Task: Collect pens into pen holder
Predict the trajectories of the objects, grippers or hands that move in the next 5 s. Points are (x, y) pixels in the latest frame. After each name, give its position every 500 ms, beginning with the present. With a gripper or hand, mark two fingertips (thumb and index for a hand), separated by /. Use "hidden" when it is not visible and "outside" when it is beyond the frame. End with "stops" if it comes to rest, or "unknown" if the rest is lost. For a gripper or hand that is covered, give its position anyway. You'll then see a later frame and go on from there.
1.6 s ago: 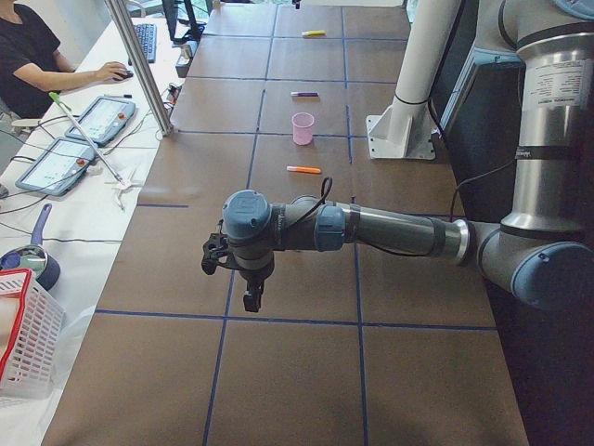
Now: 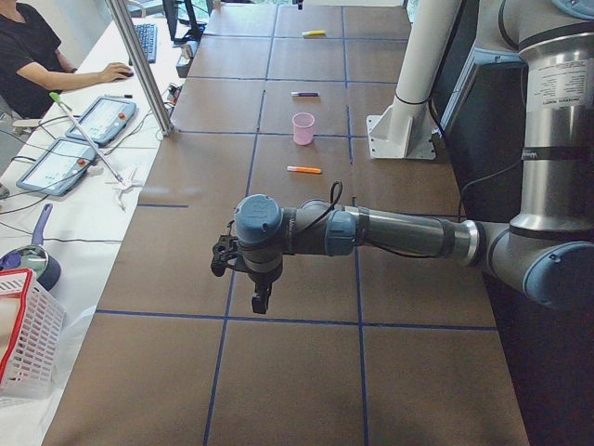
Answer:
green pen: hidden hidden (283, 242) (283, 242) (283, 242) (283, 242) (283, 242) (283, 242) (282, 242) (281, 240) (274, 197)
robot's left gripper: (262, 307)/(272, 274) (264, 276)/(277, 249) (270, 252)/(285, 229) (270, 249)/(285, 229) (269, 247)/(284, 228) (272, 247)/(284, 233) (275, 247)/(283, 237) (277, 246)/(282, 238) (278, 245)/(282, 240) (278, 240)/(281, 237) (269, 189)/(271, 186)

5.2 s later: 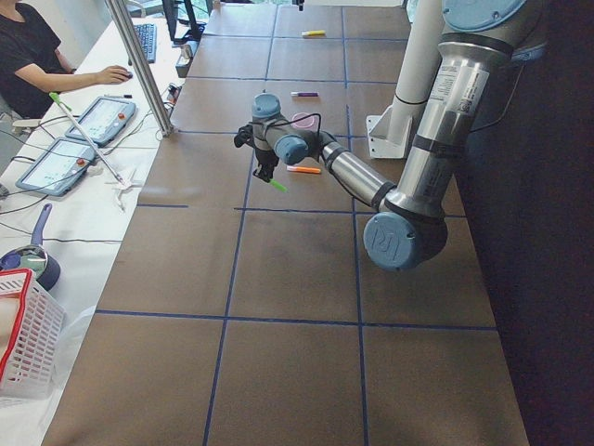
green pen: (272, 182) (282, 150) (292, 118) (296, 109) (298, 117) (302, 126) stops
hand on the left: outside outside outside (38, 22)/(40, 16) (37, 20)/(38, 13) (35, 16)/(33, 8) (35, 14)/(34, 6) (37, 13)/(37, 4) (38, 11)/(39, 3) (39, 10)/(41, 1) outside
robot's left gripper: (270, 168)/(272, 165) (281, 125)/(283, 122) (292, 108)/(294, 105) (295, 111)/(296, 108) (293, 114)/(295, 110) (286, 117)/(292, 103) (276, 132)/(282, 115) stops
robot's right gripper: (301, 12)/(298, 7) (301, 13)/(298, 7) (300, 13)/(298, 7) (300, 13)/(298, 7) (300, 14)/(297, 8) (302, 22)/(299, 16) (306, 32)/(304, 25) (310, 35)/(308, 28) stops

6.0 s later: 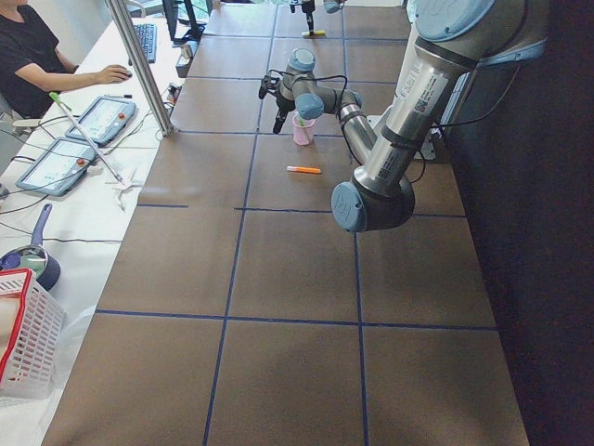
yellow pen: (314, 33) (310, 32) (306, 30) (300, 34) (288, 55) (292, 69) hidden hidden hidden hidden hidden
robot's left gripper: (276, 133)/(282, 116) (276, 133)/(282, 116) (276, 133)/(282, 115) (276, 137)/(282, 120) (277, 152)/(283, 135) (278, 159)/(284, 142) (278, 159)/(285, 143) (278, 159)/(285, 142) (279, 159)/(285, 142) (279, 158)/(286, 142) (288, 162)/(294, 145)
robot's right gripper: (311, 37)/(311, 34) (312, 37)/(311, 35) (307, 35)/(306, 34) (290, 34)/(290, 33) (281, 52)/(280, 52) (289, 73)/(288, 72) (297, 87)/(296, 86) (296, 103)/(296, 101) (296, 106)/(296, 105) (298, 106)/(297, 100) (292, 90)/(291, 84)

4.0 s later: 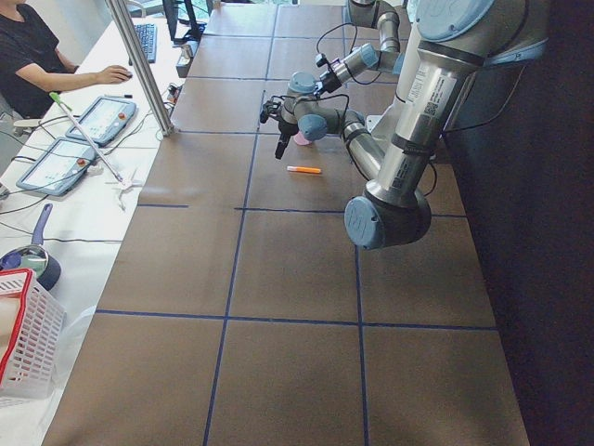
orange pen: (303, 170) (303, 170) (303, 170) (303, 170) (303, 170) (303, 170) (303, 170) (303, 170) (302, 168) (296, 140) (289, 113)
hand on the left: outside outside outside outside outside (86, 41)/(92, 44) (133, 30)/(141, 26) stops
robot's left gripper: (278, 159)/(285, 142) (279, 158)/(286, 142) (287, 161)/(293, 145) (298, 171)/(305, 156) (299, 176)/(305, 162) (299, 175)/(303, 165) (299, 176)/(303, 167) (300, 176)/(303, 170) (300, 173)/(301, 170) (287, 149)/(288, 146) (277, 112)/(278, 108)
robot's right gripper: (296, 106)/(296, 105) (297, 107)/(297, 101) (293, 91)/(292, 85) (279, 75)/(280, 70) (274, 56)/(275, 52) (276, 45)/(276, 41) (276, 44)/(277, 41) (276, 44)/(277, 41) (276, 43)/(277, 40) stops

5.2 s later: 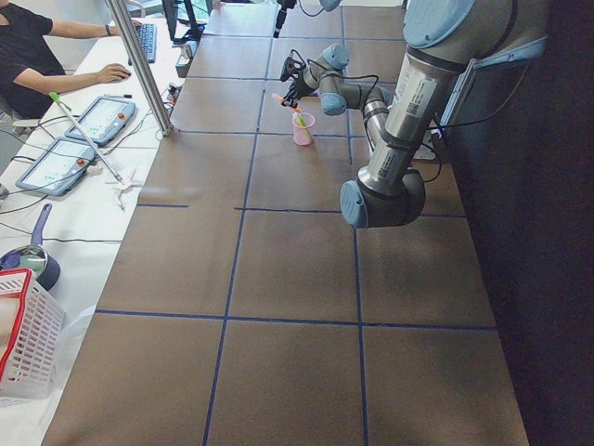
orange pen: (287, 103) (290, 106) (294, 109) (296, 116) (299, 122) (301, 127) hidden hidden hidden hidden hidden
robot's left gripper: (282, 106)/(283, 103) (290, 110)/(291, 106) (291, 111)/(292, 107) (291, 113)/(294, 102) (286, 111)/(290, 97) (272, 134)/(276, 119) (270, 142)/(275, 127) (270, 139)/(276, 124) stops
robot's right gripper: (275, 39)/(276, 36) (275, 40)/(276, 37) (275, 40)/(276, 37) (276, 40)/(277, 37) (283, 53)/(285, 47) (297, 73)/(296, 62) (300, 88)/(300, 77) (302, 99)/(301, 88) stops

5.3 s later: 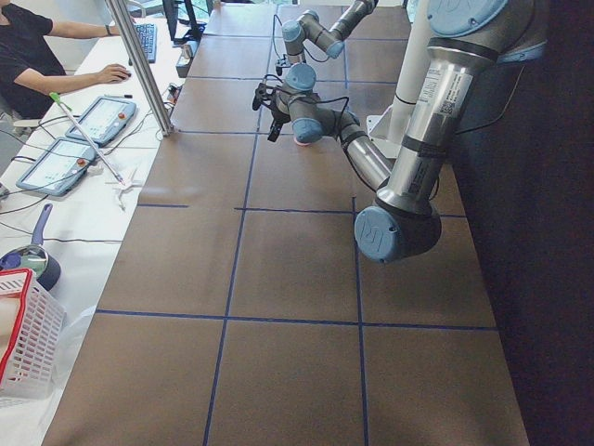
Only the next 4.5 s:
hand on the right: (122, 79)/(131, 73) (122, 79)/(131, 73) (122, 79)/(130, 73) (121, 79)/(130, 73) (121, 79)/(129, 73) (122, 73)/(130, 67) (123, 66)/(131, 60) stops
robot's left gripper: (270, 140)/(276, 122) (270, 140)/(276, 122) (270, 140)/(276, 122) (270, 140)/(276, 121) (270, 141)/(276, 122) (270, 142)/(276, 123) (270, 142)/(276, 123) (270, 150)/(277, 132) (273, 192)/(283, 175) (262, 236)/(276, 217)
robot's right gripper: (304, 99)/(304, 93) (304, 98)/(304, 95) (303, 95)/(303, 93) (301, 92)/(301, 91) (295, 95)/(295, 94) (295, 100)/(295, 99) (297, 107)/(297, 104) (303, 103)/(302, 96) (299, 89)/(297, 82) (288, 62)/(286, 54)

